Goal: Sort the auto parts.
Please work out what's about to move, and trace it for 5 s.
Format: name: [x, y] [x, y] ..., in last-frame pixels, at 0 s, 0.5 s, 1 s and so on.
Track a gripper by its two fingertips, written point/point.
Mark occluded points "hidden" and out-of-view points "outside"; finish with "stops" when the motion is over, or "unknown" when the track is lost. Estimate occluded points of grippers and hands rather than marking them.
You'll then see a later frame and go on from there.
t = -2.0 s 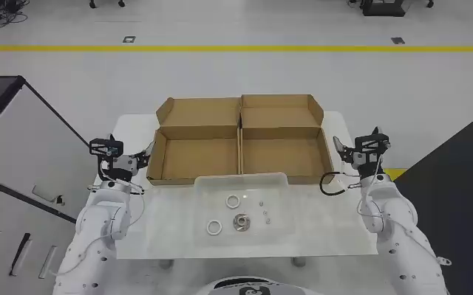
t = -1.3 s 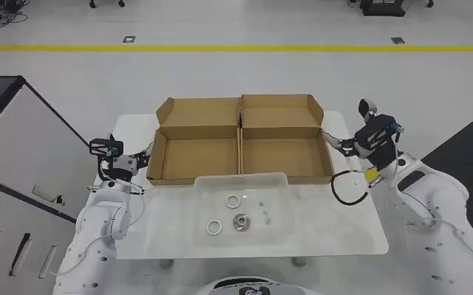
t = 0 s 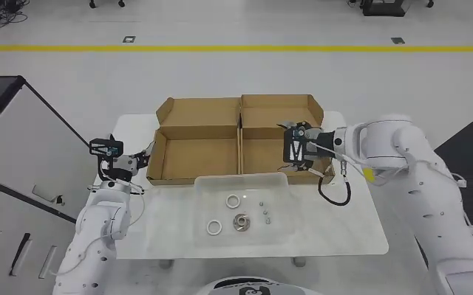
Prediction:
robot's right gripper: [278, 174]/[281, 122] [278, 182]/[276, 131] [274, 186]/[272, 136] [272, 204]/[275, 157] [274, 221]/[272, 174] [275, 230]/[267, 183] [273, 229]/[265, 185] [270, 224]/[266, 201] [269, 228]/[266, 208] stops

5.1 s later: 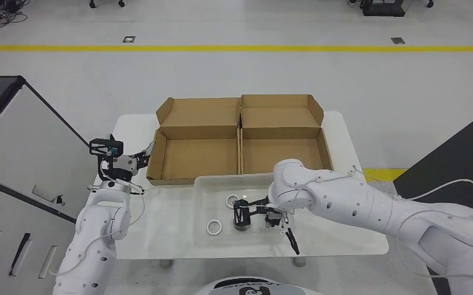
silver hex bolt: hidden hidden hidden [259, 211] [256, 206] [262, 190] [265, 164] [277, 131] [307, 99] [329, 97] [347, 96]
robot's right gripper: [269, 227]/[267, 209] [268, 228]/[265, 209] [270, 224]/[268, 211] [264, 211]/[264, 211] [258, 202]/[258, 201] [265, 186]/[265, 186] [264, 169]/[264, 168] [270, 132]/[270, 132] [298, 102]/[297, 102] [342, 94]/[340, 94] [313, 109]/[311, 109]

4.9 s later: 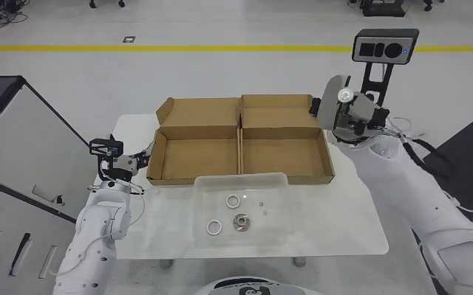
silver hex bolt: [345, 96] [357, 98] [365, 100] [362, 100] [358, 100] [347, 100] [323, 99] [300, 99] [282, 103] [282, 100] [287, 114]
robot's right gripper: [334, 101]/[333, 101] [294, 118]/[294, 117] [366, 99]/[365, 99] [310, 110]/[309, 110] [324, 110]/[323, 110] [345, 105]/[344, 105] [345, 105]/[344, 105] [298, 102]/[297, 102] [285, 103]/[285, 103] [284, 98]/[285, 98] [291, 113]/[292, 113]

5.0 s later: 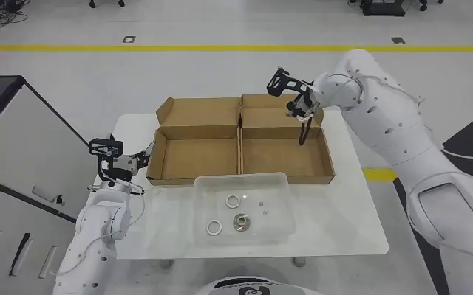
silver hex bolt: [287, 114] hidden hidden hidden hidden hidden [306, 157] hidden hidden hidden hidden
robot's right gripper: [291, 113]/[292, 113] [300, 128]/[300, 128] [305, 147]/[306, 147] [307, 154]/[307, 154] [308, 159]/[308, 158] [300, 163]/[314, 149] [290, 155]/[311, 127] [279, 172]/[296, 136] [277, 189]/[289, 147] [274, 202]/[280, 156] [275, 220]/[270, 172]

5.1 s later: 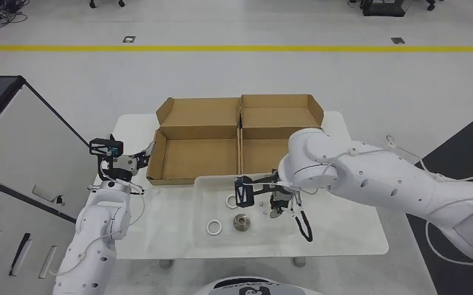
robot's right gripper: [275, 220]/[269, 177] [269, 223]/[265, 194] [268, 223]/[266, 202] [266, 224]/[265, 204] [266, 223]/[265, 204] [266, 222]/[265, 203] [265, 220]/[264, 202] [264, 218]/[263, 200] [264, 216]/[263, 202] [264, 209]/[264, 209] [260, 210]/[260, 209]

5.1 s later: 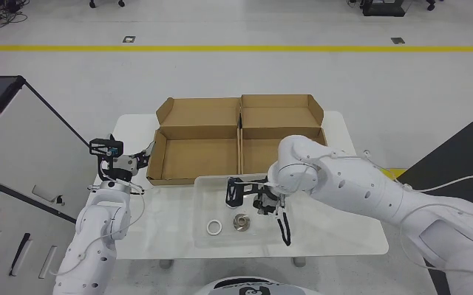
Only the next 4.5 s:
silver socket-head screw: [259, 214] [254, 211] [253, 194] [258, 181] [263, 170] [291, 149] [352, 113] [346, 108] [334, 113] [340, 113]
robot's right gripper: [261, 210]/[261, 209] [260, 211]/[260, 210] [256, 189]/[256, 189] [255, 168]/[254, 167] [261, 160]/[261, 160] [273, 151]/[272, 151] [351, 104]/[350, 104] [343, 101]/[342, 101] [313, 114]/[312, 114] [345, 105]/[344, 105]

